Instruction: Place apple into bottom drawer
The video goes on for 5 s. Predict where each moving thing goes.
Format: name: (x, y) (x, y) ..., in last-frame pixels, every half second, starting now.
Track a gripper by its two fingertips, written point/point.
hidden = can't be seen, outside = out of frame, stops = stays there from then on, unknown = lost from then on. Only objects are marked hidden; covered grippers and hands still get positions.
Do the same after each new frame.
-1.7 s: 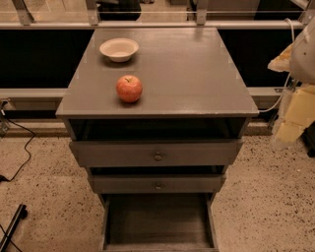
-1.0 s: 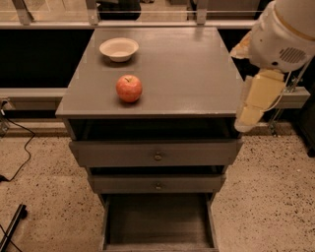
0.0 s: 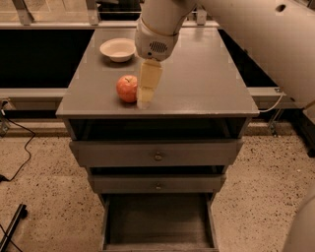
red apple: (129, 89) (129, 89) (129, 89) (129, 89) (129, 89) (129, 89) (128, 89) (130, 89) (136, 91) (173, 112) (184, 125)
robot gripper: (143, 106)/(137, 53) (143, 103)/(141, 52) (141, 99)/(144, 52) (138, 98)/(144, 55) (134, 102)/(139, 65) (130, 101)/(132, 74) (129, 100)/(130, 78) (131, 101)/(131, 78) (140, 105)/(137, 76) (177, 127)/(172, 97) (188, 141)/(182, 110)

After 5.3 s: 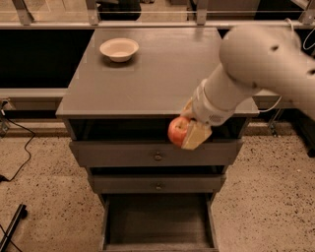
red apple: (183, 132) (177, 168) (177, 180) (181, 190) (185, 201) (184, 209) (180, 215) (174, 223) (172, 225) (170, 224) (167, 223)
robot gripper: (186, 147)/(181, 117) (180, 182)/(176, 154) (178, 194)/(178, 166) (181, 204)/(183, 176) (184, 215)/(187, 188) (183, 223)/(186, 197) (179, 227)/(182, 203) (174, 235)/(177, 212) (171, 237)/(174, 214) (169, 235)/(172, 213) (165, 233)/(169, 212)

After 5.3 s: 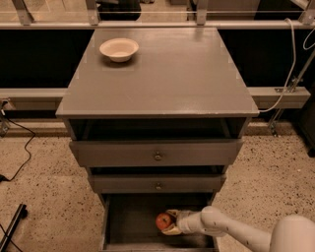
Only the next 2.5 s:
robot gripper: (163, 232)/(166, 212) (162, 232)/(166, 212) (161, 232)/(165, 212) (161, 233)/(165, 211) (163, 237)/(168, 207) (165, 241)/(171, 204)

